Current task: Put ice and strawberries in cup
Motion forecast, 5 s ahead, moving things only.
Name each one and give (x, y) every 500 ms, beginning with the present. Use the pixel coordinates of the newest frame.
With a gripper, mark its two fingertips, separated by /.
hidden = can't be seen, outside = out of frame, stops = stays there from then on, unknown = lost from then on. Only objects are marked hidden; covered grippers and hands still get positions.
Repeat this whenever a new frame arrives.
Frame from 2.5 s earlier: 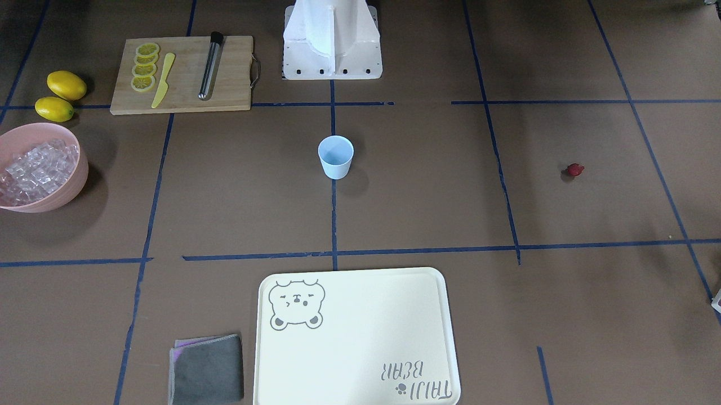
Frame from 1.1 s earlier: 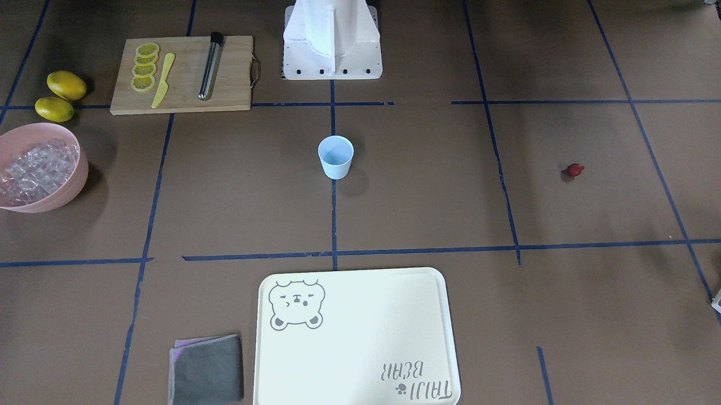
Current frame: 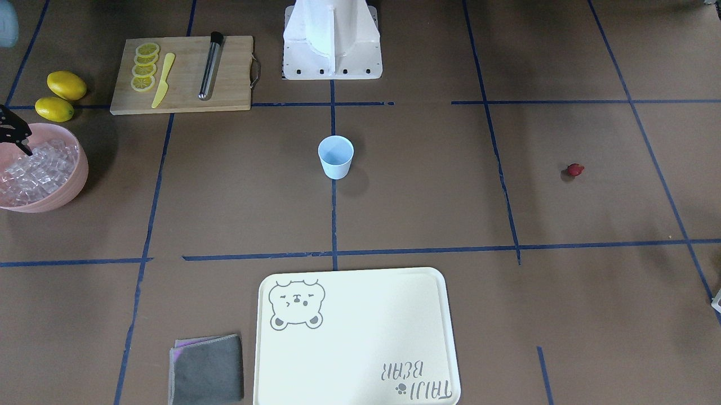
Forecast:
clear ice cube: (42, 185) (42, 185) (42, 185) (42, 185) (42, 185) (42, 185) (42, 185) (73, 179) (156, 167) (238, 155) (308, 143)
left gripper: (30, 154)/(0, 171) (44, 161)/(3, 181) (52, 166)/(11, 184) (57, 168)/(21, 184) (58, 171)/(27, 184) (53, 175)/(27, 185) (48, 179)/(27, 185) (82, 177)/(64, 182) (164, 164)/(149, 168) (245, 150)/(231, 153) (315, 139)/(301, 141)

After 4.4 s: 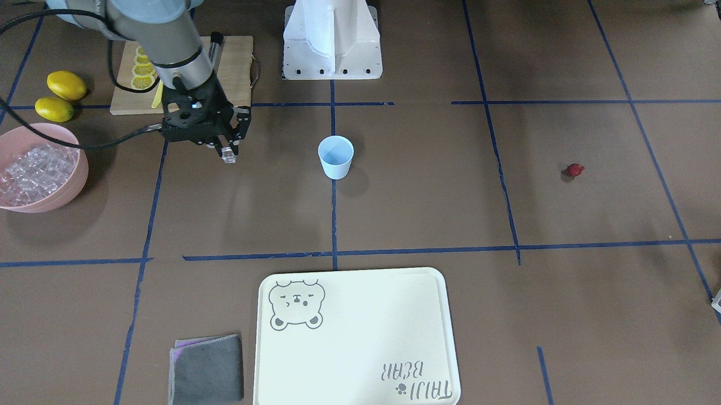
clear ice cube: (229, 156) (300, 144) (322, 142) (338, 142) (345, 142) hidden hidden hidden hidden hidden hidden
left gripper: (235, 152)/(222, 155) (307, 141)/(293, 142) (329, 139)/(307, 141) (345, 139)/(314, 142) (339, 140)/(301, 143) (309, 143)/(265, 147) (279, 145)/(230, 151) (185, 140)/(133, 150) (110, 138)/(56, 148) (62, 142)/(10, 151) (44, 152)/(2, 162)

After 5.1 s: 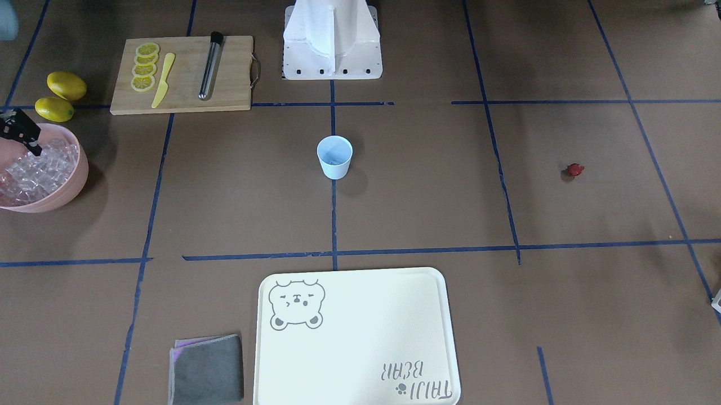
clear ice cube: (16, 172) (16, 172) (16, 172) (13, 173) (9, 174) (3, 174) (60, 178) (118, 182) (183, 174) (256, 156) (327, 138)
left gripper: (39, 154)/(0, 164) (36, 160)/(0, 169) (33, 165)/(0, 173) (27, 168)/(0, 175) (19, 170)/(0, 176) (8, 171)/(1, 177) (67, 176)/(55, 181) (127, 181)/(110, 186) (193, 174)/(174, 178) (266, 157)/(248, 159) (337, 140)/(318, 141)

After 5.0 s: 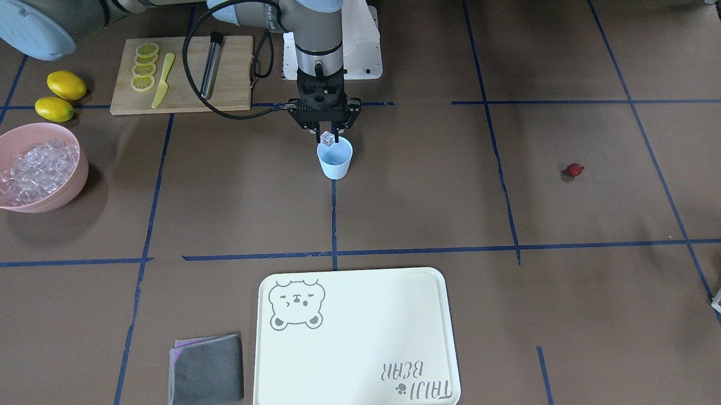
left gripper: (337, 139)/(319, 141) (332, 143)/(303, 145) (327, 146)/(287, 149) (307, 149)/(257, 153) (234, 152)/(181, 160) (146, 148)/(89, 159) (62, 143)/(4, 155) (55, 149)/(2, 158) (47, 155)/(1, 162) (49, 152)/(5, 160) (49, 150)/(12, 157)

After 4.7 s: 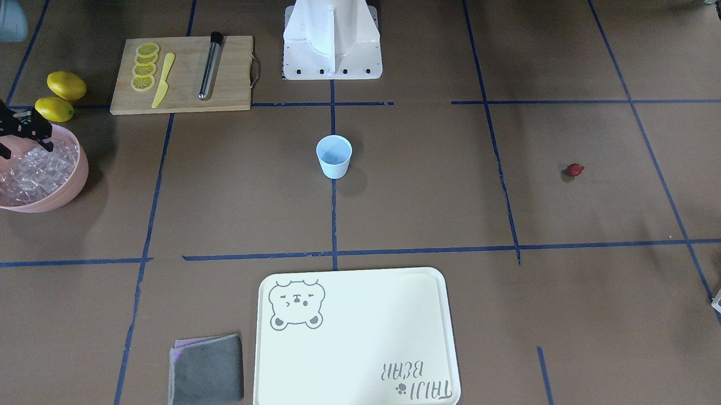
clear ice cube: (36, 155) (36, 155) (36, 155) (36, 155) (36, 155) (62, 158) (94, 162) (149, 159) (246, 146) (321, 140) (333, 141)
left gripper: (51, 150)/(8, 158) (48, 151)/(14, 156) (46, 152)/(20, 155) (45, 152)/(24, 156) (44, 153)/(28, 156) (70, 155)/(54, 159) (100, 158)/(85, 162) (155, 155)/(141, 159) (253, 143)/(238, 145) (327, 137)/(313, 138) (340, 138)/(326, 138)

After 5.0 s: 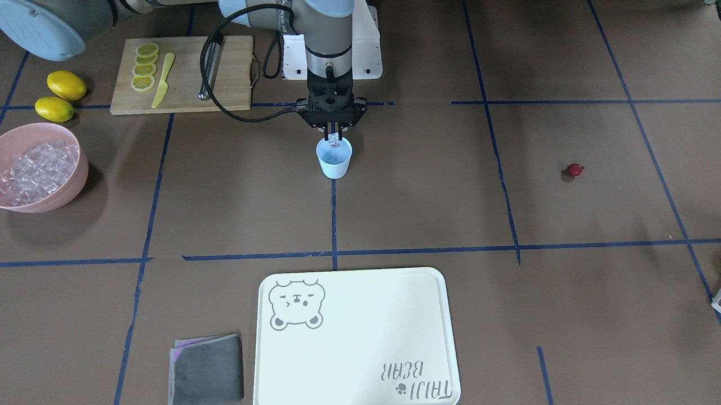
clear ice cube: (333, 141) (332, 150) (331, 156) stops
left gripper: (340, 138)/(327, 138) (348, 137)/(315, 138) (326, 143)/(278, 147) (246, 164)/(191, 174) (100, 173)/(63, 184) outside outside outside outside outside outside
right gripper: outside outside outside outside outside outside outside outside (683, 137)/(720, 142) (650, 141)/(689, 145) (601, 146)/(642, 150)

